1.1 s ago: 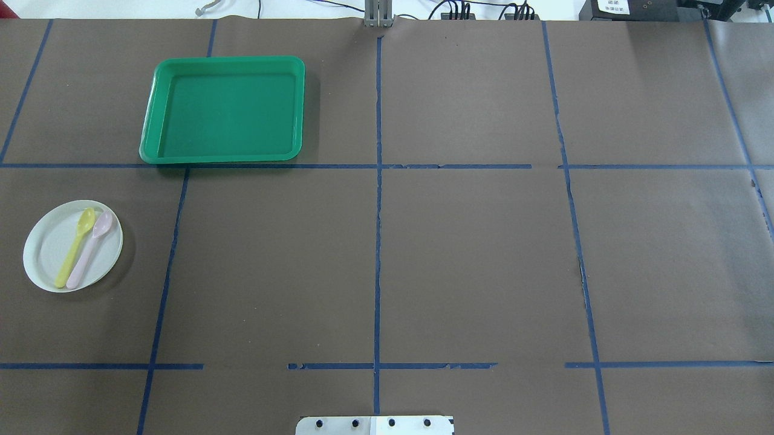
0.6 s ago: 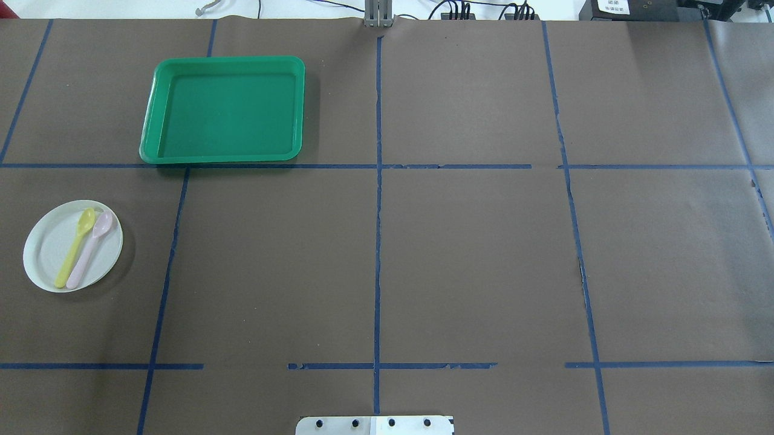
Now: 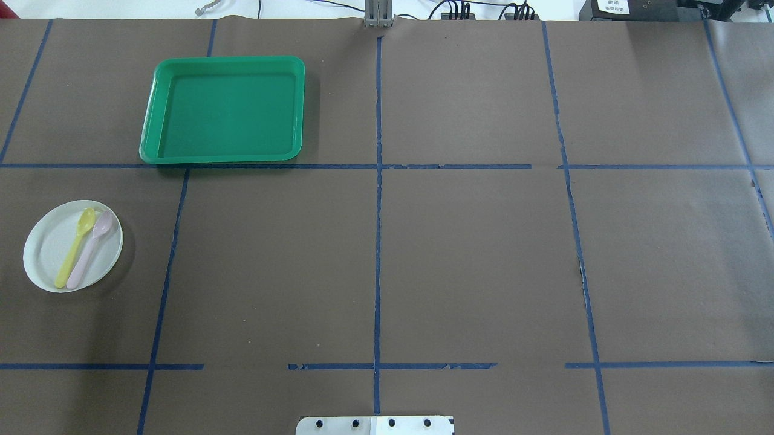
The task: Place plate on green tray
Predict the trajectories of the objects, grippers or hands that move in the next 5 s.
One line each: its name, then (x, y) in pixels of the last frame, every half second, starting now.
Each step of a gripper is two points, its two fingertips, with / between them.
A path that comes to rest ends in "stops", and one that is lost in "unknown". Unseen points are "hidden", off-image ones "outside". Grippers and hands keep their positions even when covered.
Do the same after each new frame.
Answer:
white plate: (73, 247) (73, 247) (73, 247) (74, 247) (104, 230) (139, 171) (199, 118) (226, 108) (237, 110) stops
yellow plastic spoon: (75, 247) (75, 247) (75, 247) (76, 247) (107, 230) (142, 172) (200, 119) (227, 108) (238, 110) stops
pink plastic spoon: (91, 249) (91, 249) (91, 249) (92, 249) (124, 232) (159, 173) (218, 119) (243, 108) (253, 110) stops
black robot gripper: outside outside (58, 240)/(40, 245) (56, 244)/(50, 245) (66, 226)/(64, 229) (99, 171)/(96, 174) (159, 120)/(156, 123) (191, 108)/(179, 114) (207, 108)/(184, 118) (162, 107)/(119, 122) (63, 122)/(11, 127)

